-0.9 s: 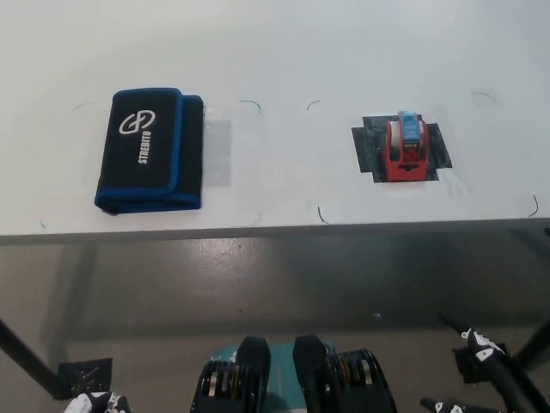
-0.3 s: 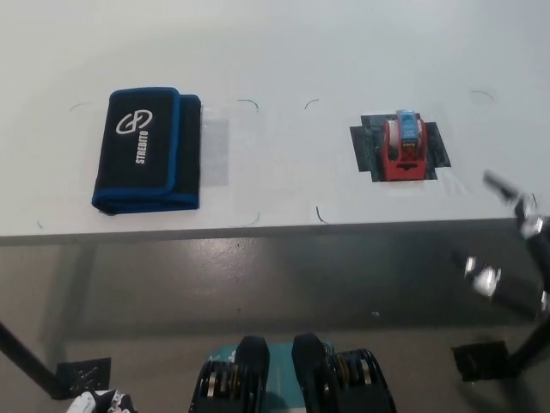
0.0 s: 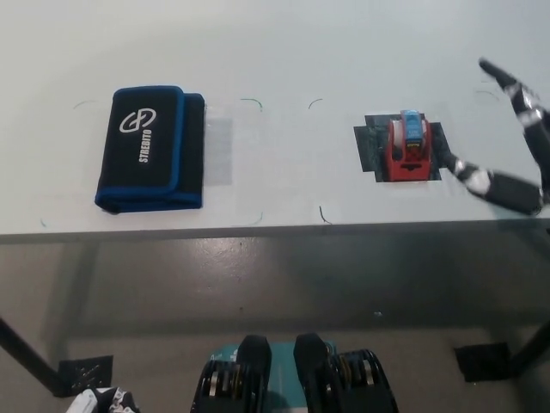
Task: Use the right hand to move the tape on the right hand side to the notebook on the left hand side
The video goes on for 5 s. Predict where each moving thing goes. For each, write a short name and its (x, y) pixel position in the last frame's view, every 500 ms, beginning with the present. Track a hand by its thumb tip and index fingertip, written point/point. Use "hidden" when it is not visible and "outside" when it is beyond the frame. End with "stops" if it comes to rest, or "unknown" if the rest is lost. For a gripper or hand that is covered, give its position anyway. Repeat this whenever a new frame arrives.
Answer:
red tape dispenser: (406, 146) (406, 146) (406, 146) (406, 146) (406, 146) (406, 146) (406, 146) (396, 145) (378, 148) (306, 160) (268, 171)
right robot hand: (439, 152)/(480, 62) (392, 116)/(427, 29) (378, 104)/(411, 39) (420, 110)/(451, 58) (453, 141)/(480, 102) (438, 152)/(473, 122) (427, 155)/(455, 119) (382, 159)/(413, 119) (360, 159)/(390, 117) (275, 156)/(301, 111) (230, 163)/(255, 114)

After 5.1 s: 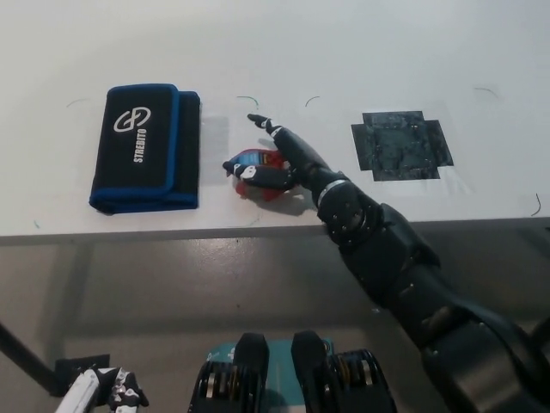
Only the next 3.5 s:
red tape dispenser: (262, 173) (248, 179) stops
right robot hand: (223, 164)/(247, 115) (210, 173)/(234, 122) (236, 154)/(256, 97) (282, 133)/(304, 60) (338, 219)/(367, 128) (389, 352)/(421, 257) (404, 403)/(429, 309) (402, 404)/(425, 311)

